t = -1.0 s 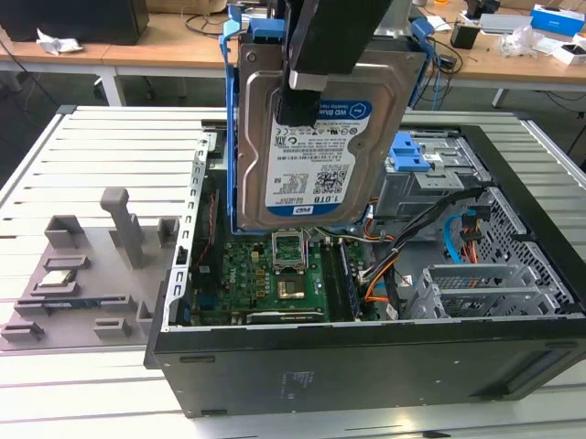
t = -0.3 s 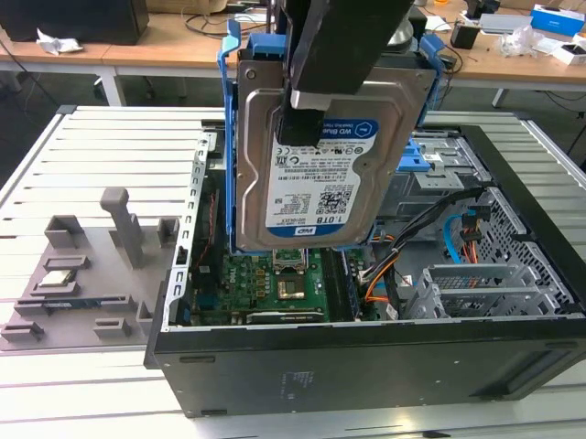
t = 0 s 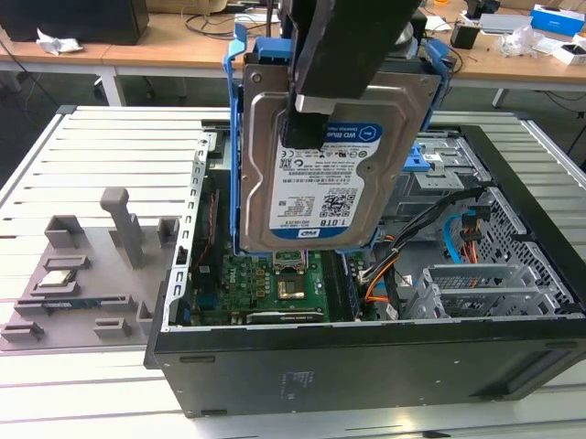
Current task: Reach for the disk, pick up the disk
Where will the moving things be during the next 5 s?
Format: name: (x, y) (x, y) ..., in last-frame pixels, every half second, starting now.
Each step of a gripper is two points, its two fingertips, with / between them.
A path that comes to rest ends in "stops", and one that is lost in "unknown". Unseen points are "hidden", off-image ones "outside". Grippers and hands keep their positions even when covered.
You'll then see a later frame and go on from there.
hard disk in blue caddy: (328, 154) (356, 160) (386, 171) (414, 177) (440, 179) (465, 181) (483, 185) (492, 188) (498, 192) (504, 199) (512, 201)
black robot gripper: (303, 145)/(303, 132) (334, 151)/(332, 137) (368, 165)/(364, 151) (400, 171)/(395, 157) (431, 171)/(424, 158) (459, 173)/(451, 160) (481, 178)/(471, 165) (491, 183)/(481, 170) (497, 188)/(487, 175) (503, 195)/(493, 183) (511, 198)/(501, 186)

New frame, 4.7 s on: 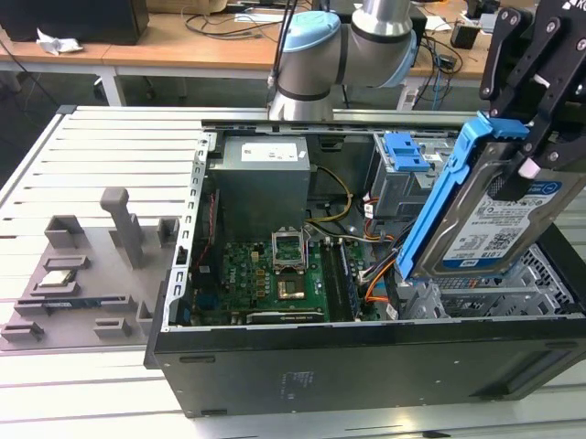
hard disk in blue caddy: (506, 201) (515, 201) (523, 199) (532, 195) (537, 193) (541, 192) (546, 192) (549, 194) (549, 198) (545, 202) (542, 207)
black robot gripper: (505, 198)/(495, 186) (515, 198)/(505, 186) (522, 195)/(512, 183) (531, 191)/(521, 178) (536, 189)/(526, 177) (541, 188)/(531, 176) (547, 187)/(536, 176) (549, 190)/(539, 178) (550, 194)/(539, 182) (546, 199)/(535, 187) (542, 204)/(532, 192)

